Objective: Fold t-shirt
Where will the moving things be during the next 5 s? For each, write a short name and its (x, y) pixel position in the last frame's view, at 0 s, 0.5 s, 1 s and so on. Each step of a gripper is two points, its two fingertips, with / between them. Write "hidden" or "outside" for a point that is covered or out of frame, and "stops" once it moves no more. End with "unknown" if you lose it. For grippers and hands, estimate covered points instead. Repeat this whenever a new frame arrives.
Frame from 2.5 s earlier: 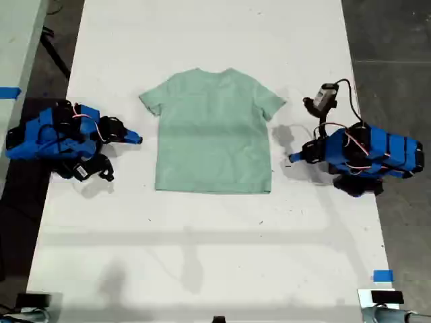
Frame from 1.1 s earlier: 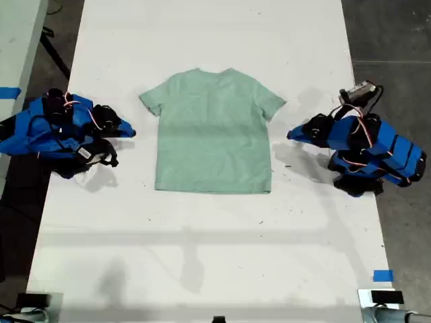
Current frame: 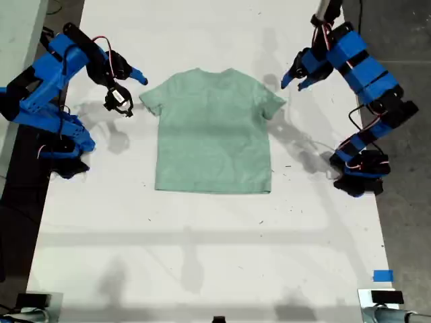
robot's left gripper: (125, 91)/(143, 86) (128, 93)/(146, 89) (130, 95)/(147, 91) (129, 97)/(147, 93) (130, 98)/(147, 95) (133, 98)/(150, 95) (153, 98)/(171, 96) (150, 99)/(157, 98) (149, 84)/(149, 84) (176, 71)/(176, 71) (200, 77)/(217, 76)
robot's right gripper: (300, 88)/(288, 85) (292, 99)/(276, 96) (286, 101)/(281, 100) (276, 90)/(275, 90) (244, 90)/(243, 90) (251, 70)/(237, 65) (271, 82)/(261, 80) (284, 93)/(275, 91) (294, 101)/(286, 98) (299, 106)/(291, 103) (301, 115)/(294, 112)

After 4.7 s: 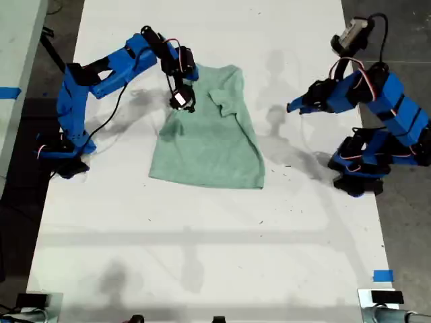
mint green t-shirt: (207, 129) (207, 129) (207, 129) (207, 129) (207, 129) (211, 131) stops
robot's left gripper: (197, 76)/(197, 76) (193, 63)/(212, 62) (162, 130)/(180, 137) (143, 154)/(161, 162) (144, 154)/(162, 162) (144, 154)/(161, 162) (143, 154)/(161, 161) (143, 154)/(160, 161) (150, 159)/(167, 166) (171, 180)/(188, 187) (175, 178)/(178, 179)
robot's right gripper: (300, 111)/(292, 108) (300, 119)/(293, 116) (285, 146)/(271, 145) (279, 165)/(264, 166) (266, 171)/(252, 172) (260, 173)/(259, 173) (260, 162)/(259, 162) (239, 164)/(220, 168) (265, 140)/(249, 141) (273, 142)/(258, 144) (283, 144)/(269, 145)

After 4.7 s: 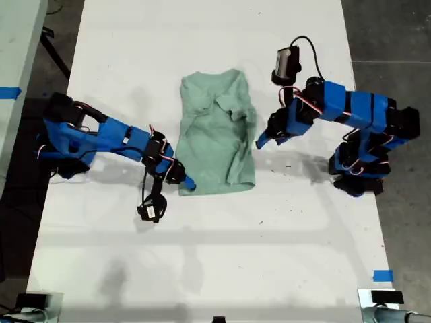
mint green t-shirt: (217, 133) (212, 131) (212, 130) (212, 129) (212, 129) (212, 129) (212, 129) (212, 129) (212, 129) (209, 140) (207, 151)
robot's left gripper: (174, 183)/(191, 190) (169, 174)/(169, 174) (171, 162)/(172, 163) (196, 169)/(201, 172) (179, 141)/(198, 150) (161, 140)/(179, 150) (163, 159)/(180, 166) (171, 167)/(189, 175) (178, 171)/(195, 178) (181, 171)/(182, 172) (169, 199)/(170, 199)
robot's right gripper: (278, 142)/(263, 143) (284, 145)/(270, 145) (284, 146)/(271, 146) (283, 147)/(271, 147) (282, 147)/(270, 147) (278, 150)/(271, 150) (260, 169)/(240, 170) (245, 173)/(225, 175) (234, 177)/(220, 178) (229, 178)/(228, 178) (228, 200)/(226, 200)

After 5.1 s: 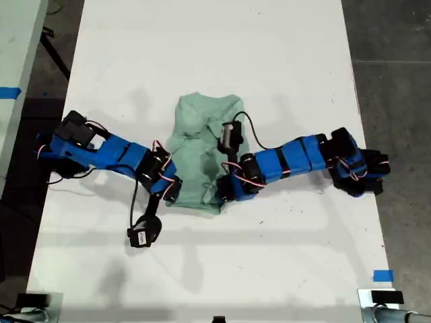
mint green t-shirt: (206, 153) (210, 133) (211, 128) (211, 126) (211, 126) (211, 126) (211, 126) (211, 125) stops
robot's left gripper: (169, 201)/(169, 202) (176, 144)/(177, 144) (187, 112)/(188, 113) (183, 91)/(199, 90) (163, 95)/(166, 95) (133, 116)/(133, 116) (137, 139)/(137, 139) (136, 143)/(136, 143) (136, 144)/(136, 144) (136, 144)/(136, 144) (137, 146)/(140, 144)
robot's right gripper: (226, 202)/(225, 202) (231, 152)/(229, 152) (239, 123)/(237, 123) (251, 106)/(236, 104) (292, 95)/(284, 93) (307, 129)/(307, 129) (281, 148)/(281, 148) (222, 143)/(222, 143) (212, 142)/(212, 142) (219, 106)/(218, 106) (228, 86)/(228, 86)

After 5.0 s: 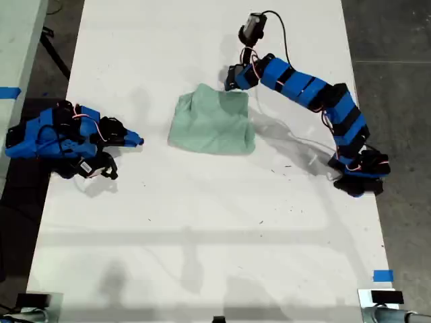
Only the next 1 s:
robot's right gripper: (228, 86)/(228, 86) (267, 78)/(266, 78) (297, 149)/(297, 148)

